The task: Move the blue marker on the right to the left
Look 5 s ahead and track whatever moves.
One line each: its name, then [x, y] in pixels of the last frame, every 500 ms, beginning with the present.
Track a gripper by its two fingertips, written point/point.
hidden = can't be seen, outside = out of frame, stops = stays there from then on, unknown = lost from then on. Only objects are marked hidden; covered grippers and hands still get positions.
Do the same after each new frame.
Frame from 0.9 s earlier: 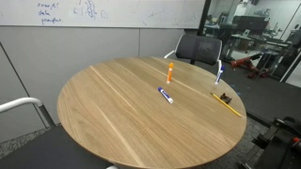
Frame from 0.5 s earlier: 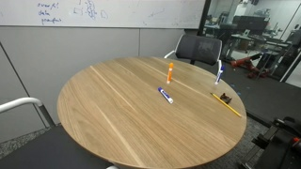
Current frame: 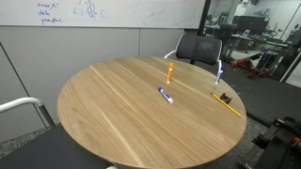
blue-capped white marker: [220, 75] [220, 75] [220, 75] [220, 75] [220, 75] [220, 75] [220, 75] [220, 75] [220, 75] [219, 72] [213, 65]
gripper: outside outside [292, 34]/[284, 37] [253, 42]/[237, 42] [257, 56]/[241, 54] [241, 61]/[225, 60] [231, 65]/[216, 64] [226, 70]/[211, 69] [222, 74]/[214, 73] [222, 70]/[219, 70] [216, 62]/[212, 62]

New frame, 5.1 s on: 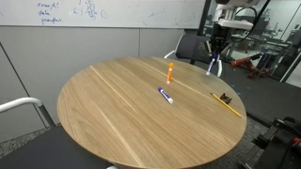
blue-capped white marker: [212, 64] [213, 70] [220, 86] [234, 112] [256, 127] [250, 116] [234, 109] [224, 107] [221, 108] stops
gripper: [214, 61]/[211, 61] [215, 65]/[213, 66] [222, 80]/[219, 81] [237, 108]/[234, 110] [262, 124]/[260, 126] [256, 110]/[254, 112] [234, 102]/[231, 103] [226, 102]/[222, 103] [224, 104]/[221, 105] [223, 104]/[219, 106] [228, 100]/[216, 105]

